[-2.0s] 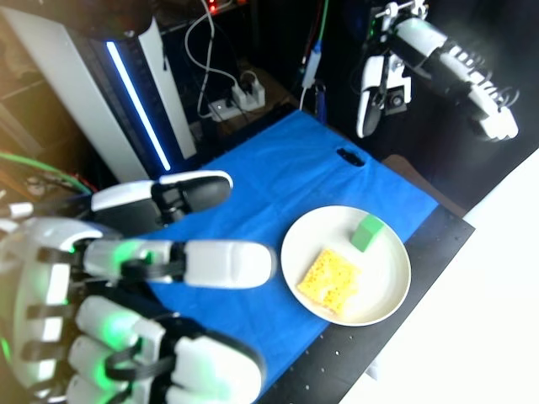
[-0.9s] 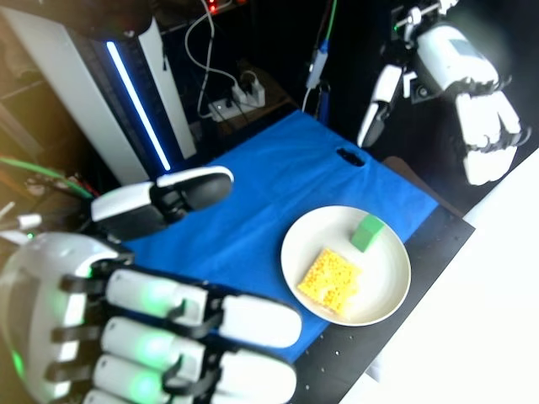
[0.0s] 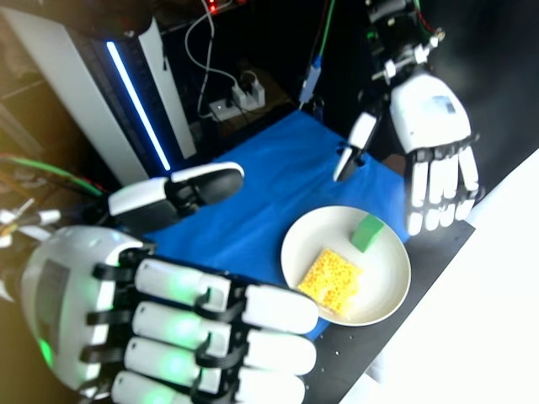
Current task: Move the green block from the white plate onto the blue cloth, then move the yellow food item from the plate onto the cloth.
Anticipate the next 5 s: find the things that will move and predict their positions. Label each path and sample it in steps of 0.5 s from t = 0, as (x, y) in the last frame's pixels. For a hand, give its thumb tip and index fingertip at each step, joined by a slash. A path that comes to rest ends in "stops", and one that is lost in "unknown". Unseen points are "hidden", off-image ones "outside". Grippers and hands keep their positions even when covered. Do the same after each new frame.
green block: (366, 232) (366, 232) (366, 232) (366, 232) (366, 232) (368, 210) (370, 188) (355, 167) (323, 156) (292, 157) (293, 163)
left robot hand: (240, 174)/(316, 313) (243, 172)/(322, 300) (246, 169)/(327, 287) (249, 166)/(332, 275) (250, 165)/(334, 271) (250, 163)/(334, 267) (249, 161)/(334, 263) (250, 158)/(338, 251) (250, 158)/(334, 259) (248, 157)/(334, 254) (250, 158)/(335, 255)
right robot hand: (338, 178)/(414, 232) (340, 189)/(407, 241) (341, 200)/(401, 250) (343, 210)/(393, 256) (342, 214)/(376, 253) (347, 197)/(377, 233) (352, 181)/(377, 212) (343, 164)/(360, 193) (312, 150)/(319, 176) (284, 149)/(283, 171) (284, 156)/(287, 180)

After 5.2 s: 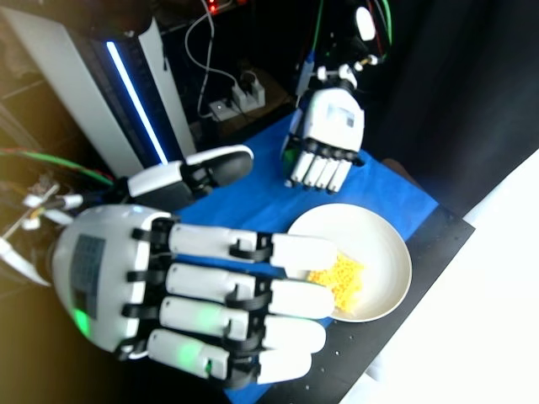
green block: (293, 166) (296, 174) stops
left robot hand: (250, 158)/(335, 255) (252, 159)/(337, 254) (260, 166)/(347, 259) (290, 181)/(387, 266) (317, 198)/(423, 270) (320, 218)/(415, 256) (324, 239)/(402, 250) (328, 249)/(400, 263) (331, 255)/(398, 273) (332, 261)/(389, 283) (333, 266)/(376, 286)
right robot hand: (285, 158)/(289, 184) (286, 161)/(294, 196) (283, 152)/(310, 201) (301, 140)/(369, 192) (330, 132)/(440, 180) (368, 135)/(502, 166) (373, 134)/(516, 161) (370, 130)/(518, 154) (366, 126)/(521, 147) (357, 122)/(521, 146) (352, 122)/(519, 148)

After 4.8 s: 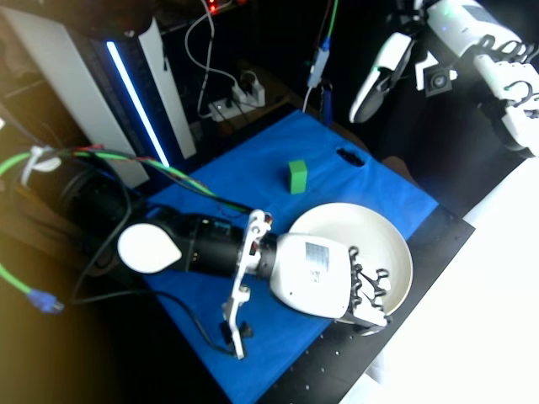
left robot hand: (332, 264)/(382, 287) (334, 268)/(365, 284) (332, 268)/(361, 282) (328, 265)/(355, 275) (307, 242)/(335, 250) (238, 208)/(266, 211) (225, 209)/(251, 210) (216, 195)/(280, 183) (210, 190)/(294, 197) (156, 177)/(221, 185) (124, 126)/(179, 60)
right robot hand: (354, 121)/(523, 147) (350, 123)/(513, 149) (352, 127)/(509, 154) (347, 131)/(499, 162) (350, 140)/(490, 176) (355, 144)/(487, 182) (357, 141)/(488, 177) (354, 142)/(484, 179) (342, 130)/(472, 160) (324, 84)/(471, 124) (297, 19)/(469, 37)

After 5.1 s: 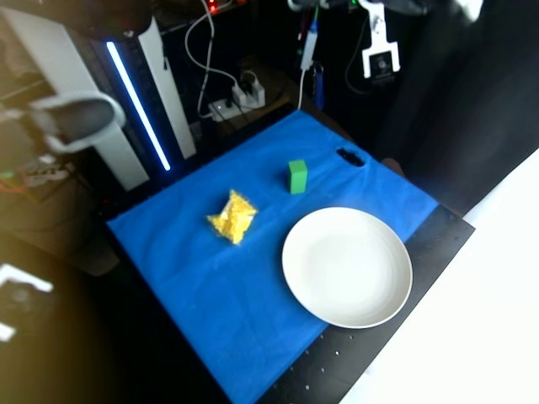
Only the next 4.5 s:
left robot hand: (120, 114)/(173, 29) (51, 32)/(83, 0) (16, 11)/(45, 0) (26, 21)/(55, 0) (11, 10)/(38, 0) outside outside outside outside outside

